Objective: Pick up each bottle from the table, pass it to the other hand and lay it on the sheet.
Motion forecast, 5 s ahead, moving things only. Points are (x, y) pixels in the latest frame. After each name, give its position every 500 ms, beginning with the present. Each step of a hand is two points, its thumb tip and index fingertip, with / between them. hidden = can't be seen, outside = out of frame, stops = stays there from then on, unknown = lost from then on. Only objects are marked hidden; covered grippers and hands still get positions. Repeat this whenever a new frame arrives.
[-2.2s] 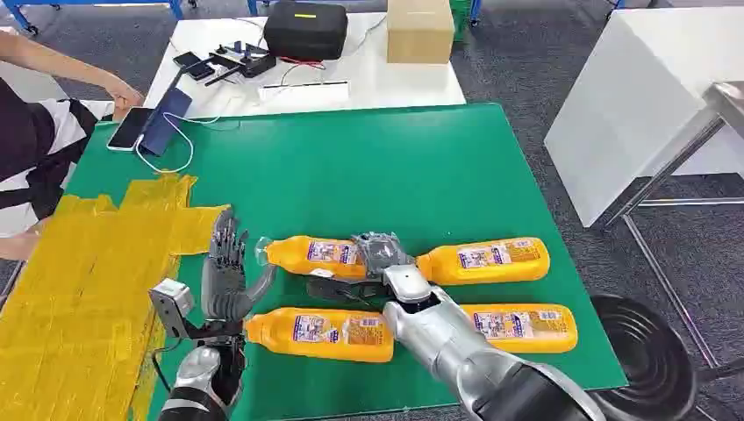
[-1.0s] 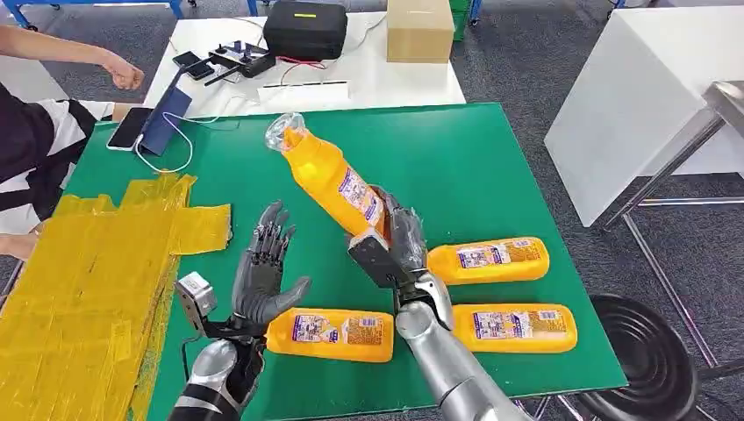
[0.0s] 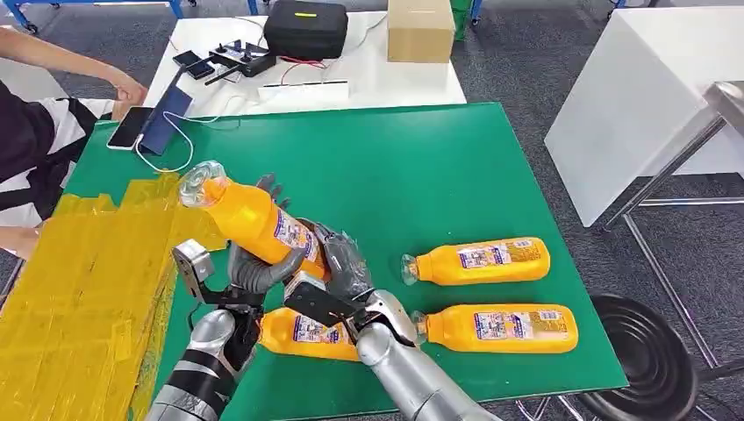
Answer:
orange detergent bottle: (260, 226) (260, 227) (256, 224) (233, 214) (209, 203) (186, 199) (160, 223) (135, 247) (112, 260) (98, 227) (93, 198)
left robot hand: (302, 250)/(271, 177) (302, 252)/(274, 179) (292, 240)/(277, 188) (271, 223)/(253, 184) (250, 207)/(228, 180) (230, 199)/(204, 180) (210, 222)/(180, 194) (190, 245)/(156, 209) (176, 261)/(139, 219) (183, 254)/(148, 207) (182, 239)/(139, 202)
right robot hand: (291, 277)/(299, 220) (291, 278)/(299, 221) (287, 277)/(296, 217) (289, 280)/(304, 214) (290, 283)/(312, 210) (295, 285)/(323, 206) (310, 281)/(343, 199) (326, 277)/(363, 193) (338, 273)/(379, 187) (339, 272)/(380, 186) (331, 281)/(361, 196)
human hand on the left: (40, 230)/(34, 251) (40, 228)/(34, 248) (40, 230)/(34, 250) (40, 230)/(34, 250) (40, 230)/(34, 250) (39, 230)/(34, 250) (39, 231)/(33, 250) (38, 231)/(33, 250) (40, 226)/(35, 244) (56, 198)/(50, 214) (69, 196)/(92, 219)

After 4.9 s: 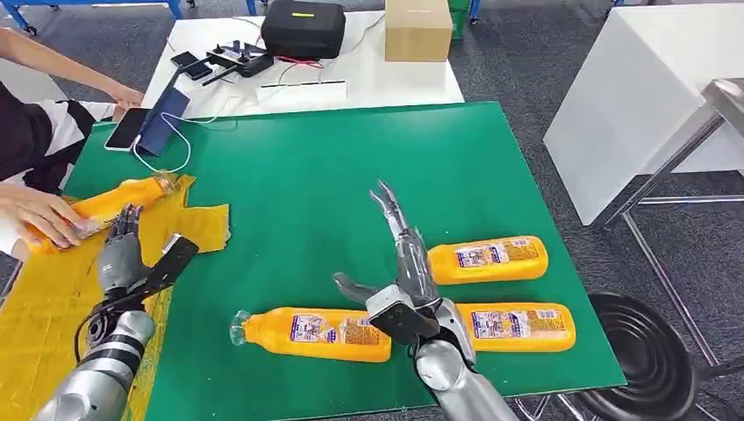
orange detergent bottle: (99, 212) (70, 144) (77, 142) stops
orange detergent bottle: (315, 334) (315, 334) (315, 334) (315, 334) (315, 334) (314, 324) (315, 315) (316, 305) (316, 299) (318, 291) (320, 284)
left robot hand: (177, 242)/(139, 207) (201, 226)/(138, 181) (207, 212)/(139, 165) (208, 208)/(139, 162) (208, 208)/(139, 162) (208, 213)/(141, 166) (209, 214)/(142, 168) (210, 216)/(143, 170) (211, 217)/(145, 172) (214, 219)/(149, 173) (218, 219)/(154, 173)
right robot hand: (335, 277)/(371, 192) (317, 295)/(320, 214) (310, 321)/(288, 247) (316, 352)/(280, 283) (325, 351)/(289, 285) (329, 351)/(298, 290) (336, 340)/(305, 279) (342, 329)/(313, 269) (346, 322)/(320, 262) (350, 312)/(329, 259) (352, 305)/(336, 257)
human hand on the left: (70, 204)/(90, 227) (67, 165)/(100, 186) (77, 166)/(112, 190) (44, 221)/(37, 244) stops
human hand on the right: (117, 112)/(138, 107) (117, 110)/(139, 104) (119, 109)/(141, 104) (120, 107)/(142, 102) (117, 112)/(144, 95) (109, 114)/(138, 104) (119, 96)/(146, 86) (128, 78)/(154, 68) (130, 78)/(156, 71) (123, 104)/(149, 92) (119, 116)/(144, 101)

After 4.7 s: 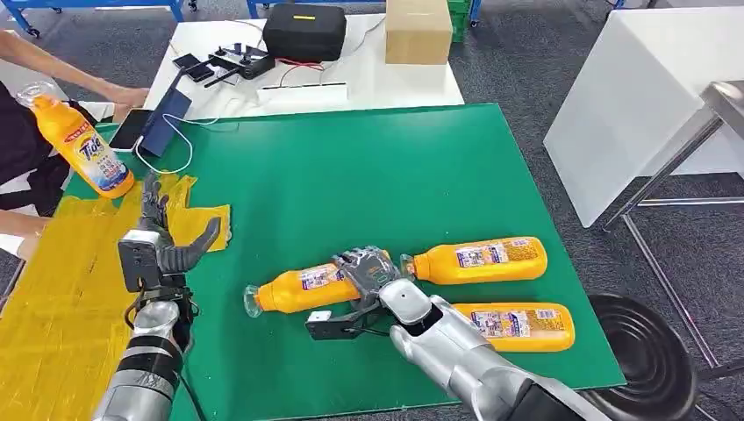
orange detergent bottle: (320, 285) (321, 283) (315, 233) (327, 218) (308, 226) (274, 241) (255, 246) (251, 254) (250, 259) (244, 245) (240, 238)
left robot hand: (216, 219)/(151, 173) (220, 219)/(156, 173) (243, 234)/(192, 166) (265, 255)/(244, 186) (276, 267)/(271, 190) (276, 273)/(275, 186) (277, 280)/(274, 188) (281, 285)/(277, 200) (284, 289)/(273, 222) (283, 271)/(274, 220) (282, 262)/(274, 214)
right robot hand: (352, 306)/(334, 258) (352, 305)/(337, 257) (344, 270)/(345, 210) (350, 260)/(363, 200) (333, 270)/(344, 209) (303, 288)/(306, 225) (285, 293)/(288, 231) (283, 298)/(284, 235) (281, 304)/(283, 238) (278, 315)/(289, 236) (276, 316)/(289, 232)

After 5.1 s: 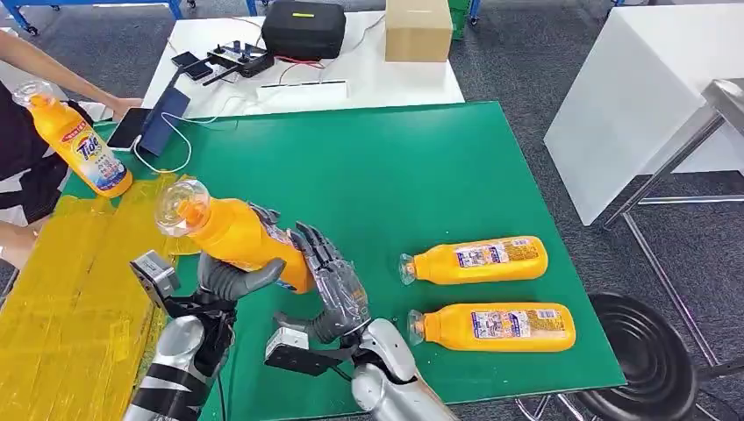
orange detergent bottle: (239, 237) (242, 200) (148, 251) (141, 256) (157, 235) (145, 237) (85, 251) (7, 170) (33, 144) stops
orange detergent bottle: (478, 262) (478, 262) (478, 262) (478, 262) (478, 262) (478, 262) (478, 262) (473, 259) (473, 259) (470, 255) (470, 247)
left robot hand: (281, 262)/(274, 214) (256, 229)/(221, 176) (186, 255)/(164, 219) (180, 263)/(158, 224) (193, 254)/(170, 209) (216, 242)/(192, 194) (249, 247)/(199, 180) (256, 243)/(203, 172) (269, 248)/(219, 170) stops
right robot hand: (276, 315)/(288, 231) (274, 327)/(295, 241) (317, 293)/(353, 210) (338, 281)/(379, 206) (339, 279)/(381, 204) (343, 279)/(384, 204) (425, 286)/(435, 217) (473, 277)/(478, 208) (481, 277)/(487, 208) (482, 272)/(487, 215) (483, 266)/(486, 220)
human hand on the left: (40, 228)/(31, 250) (38, 231)/(30, 252) (31, 235)/(24, 256) (31, 235)/(24, 256) (28, 187)/(44, 206) (77, 199)/(76, 213) (63, 214)/(56, 261) (20, 153)/(16, 193) (28, 164)/(56, 184) (14, 178)/(21, 200) (36, 206)/(33, 227)

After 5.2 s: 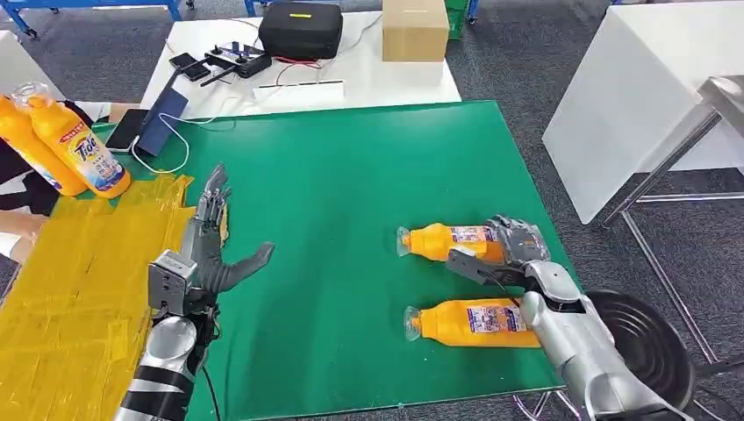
orange detergent bottle: (470, 244) (442, 228) (419, 208) (381, 205) (346, 208) (321, 210) (302, 210) (285, 210) (269, 209) (244, 203) (160, 256)
smartphone with white cable: (129, 129) (129, 129) (129, 129) (129, 129) (124, 130) (116, 131) stops
left robot hand: (271, 245)/(222, 165) (275, 248)/(228, 166) (292, 255)/(255, 169) (314, 254)/(289, 159) (328, 247)/(307, 150) (335, 243)/(314, 146) (327, 233)/(305, 148) (308, 221)/(287, 155) (289, 209)/(269, 162) (263, 221)/(237, 171) (203, 258)/(186, 210)
right robot hand: (484, 264)/(486, 222) (465, 257)/(468, 211) (448, 247)/(451, 192) (396, 248)/(409, 195) (349, 256)/(371, 204) (321, 263)/(348, 211) (304, 272)/(331, 213) (293, 282)/(317, 210) (282, 292)/(303, 208) (317, 288)/(332, 208) (374, 290)/(413, 217)
human hand on the right: outside outside outside (79, 100)/(99, 105) (88, 110)/(109, 111) (102, 128)/(125, 122) (104, 132)/(125, 125) (97, 126)/(116, 122) (91, 121)/(106, 119) stops

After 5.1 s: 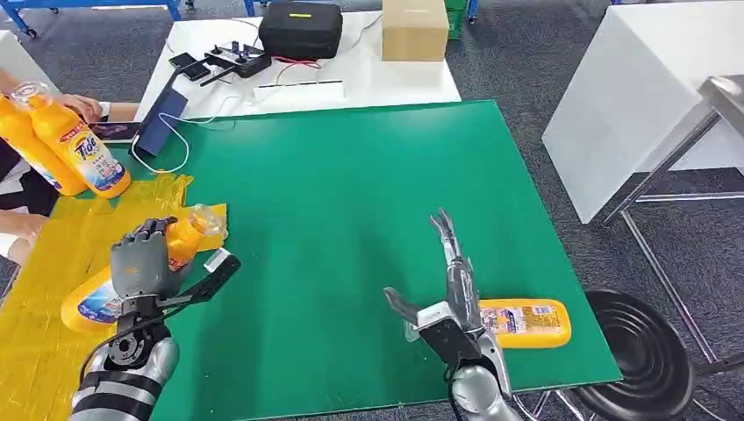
orange detergent bottle: (141, 270) (155, 264) (159, 262) (159, 262) (159, 262) (149, 266) (109, 227) (70, 188) (62, 180) stops
orange detergent bottle: (495, 327) (495, 327) (495, 327) (497, 322) (499, 314) (499, 321) (497, 315) (496, 309) (493, 303) (474, 280) (446, 249)
left robot hand: (189, 266)/(174, 219) (204, 270)/(175, 214) (215, 264)/(177, 214) (222, 254)/(175, 203) (229, 242)/(166, 185) (232, 241)/(173, 177) (235, 243)/(176, 180) (237, 245)/(178, 183) (238, 248)/(179, 185) (242, 249)/(184, 187) (248, 250)/(191, 190)
right robot hand: (386, 291)/(431, 219) (392, 288)/(438, 218) (397, 292)/(436, 221) (438, 317)/(454, 248) (501, 356)/(485, 288) (523, 355)/(506, 287) (528, 346)/(513, 280) (534, 337)/(521, 272) (535, 331)/(523, 276) (515, 312)/(510, 257) (485, 286)/(489, 230)
human hand on the left: (45, 217)/(37, 238) (45, 217)/(37, 238) (45, 217)/(37, 238) (40, 213)/(32, 231) (30, 205)/(23, 217) (90, 234)/(94, 250) (82, 221)/(103, 237) (74, 207)/(111, 225) (60, 210)/(75, 235) (47, 220)/(37, 243) (44, 222)/(36, 243)
human hand on the right: (85, 119)/(100, 117) (92, 119)/(114, 117) (91, 119)/(112, 115) (95, 117)/(116, 111) (105, 115)/(130, 104) (107, 119)/(136, 107) stops

